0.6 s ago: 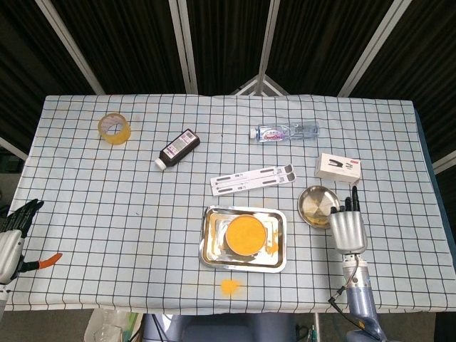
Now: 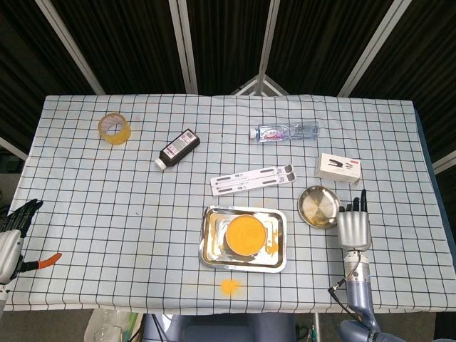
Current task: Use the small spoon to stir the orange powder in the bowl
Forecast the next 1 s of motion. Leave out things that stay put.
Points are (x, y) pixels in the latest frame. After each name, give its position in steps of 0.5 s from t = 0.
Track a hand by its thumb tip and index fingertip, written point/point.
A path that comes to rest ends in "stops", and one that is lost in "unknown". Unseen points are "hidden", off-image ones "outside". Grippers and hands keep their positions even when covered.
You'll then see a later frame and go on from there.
right robot hand: (343, 217)/(341, 208) (346, 212)/(344, 191) (349, 208)/(346, 181)

